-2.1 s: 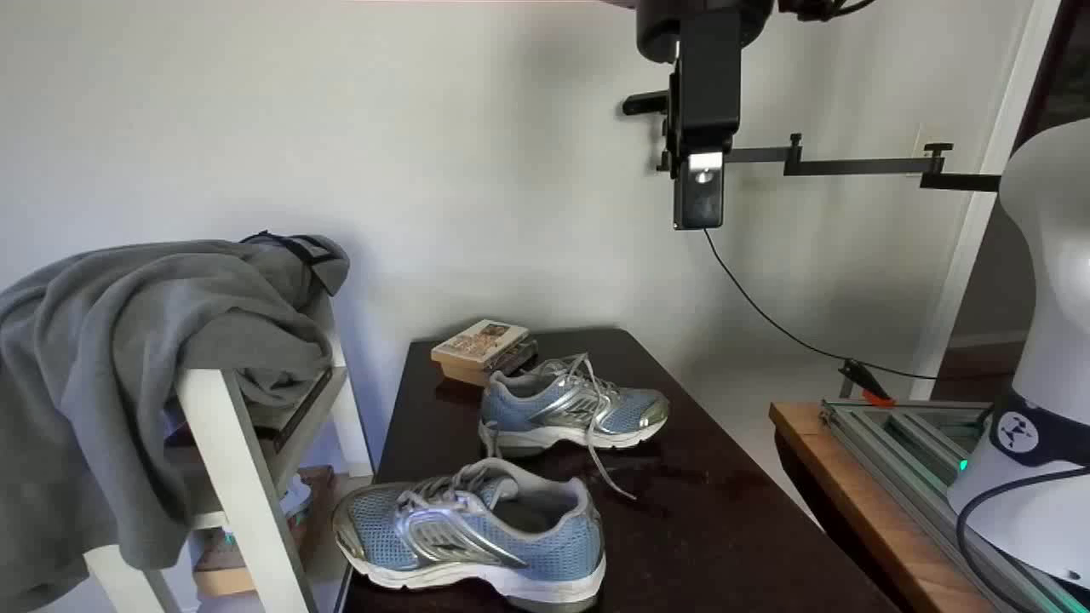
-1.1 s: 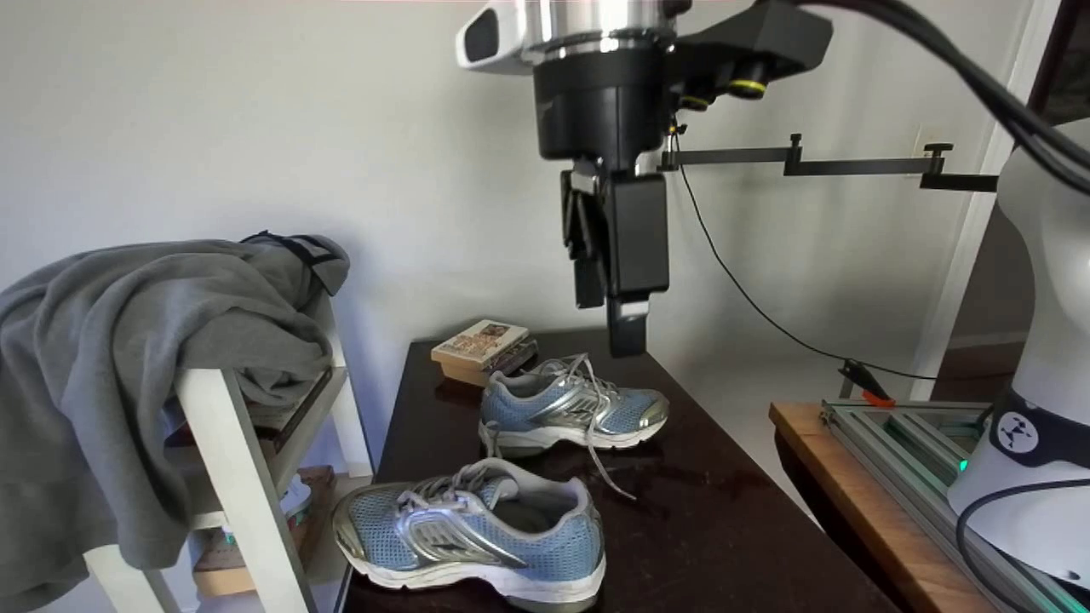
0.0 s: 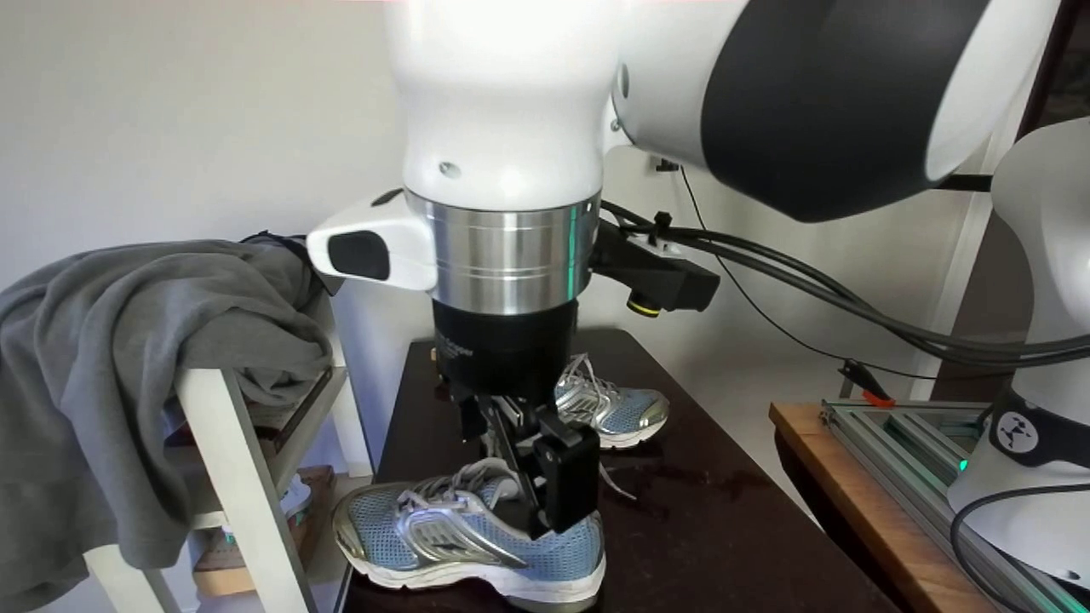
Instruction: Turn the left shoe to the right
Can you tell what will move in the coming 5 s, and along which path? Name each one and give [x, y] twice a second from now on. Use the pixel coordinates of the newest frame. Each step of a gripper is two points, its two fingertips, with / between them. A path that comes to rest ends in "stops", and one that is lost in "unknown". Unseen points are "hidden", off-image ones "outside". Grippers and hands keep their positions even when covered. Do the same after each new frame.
blue and silver sneaker: [473, 535] [473, 535] [473, 535] [473, 535] [472, 534] [460, 526] [455, 522] [465, 510] [504, 466] [565, 438] [606, 449]
gripper: [475, 434]/[536, 519] [509, 461]/[580, 541] [541, 476]/[615, 548] [540, 501]/[626, 567] [546, 493]/[621, 551] [556, 501]/[586, 525] [553, 522]/[565, 532] [548, 562]/[557, 579] [538, 482]/[540, 497] [564, 430]/[560, 439] [582, 442]/[574, 450]

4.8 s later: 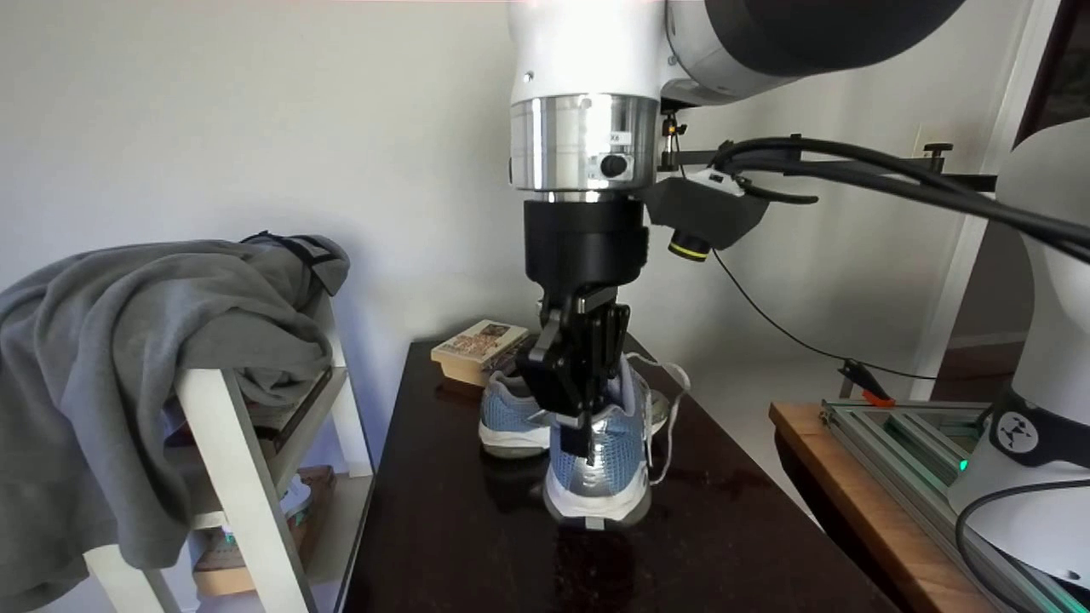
blue and silver sneaker: [601, 446] [613, 453] [620, 452] [614, 453] [598, 479] [582, 506] [596, 473] [604, 465] [606, 465] [603, 469] [598, 473]
gripper: [581, 436]/[574, 445] [584, 446]/[576, 454] [569, 448]/[557, 454] [534, 436]/[520, 438] [531, 464]/[518, 463] [475, 454]/[464, 450] [499, 432]/[489, 428] [511, 430]/[500, 427] [515, 438]/[504, 436] [524, 440]/[492, 435] [605, 381]/[530, 377]

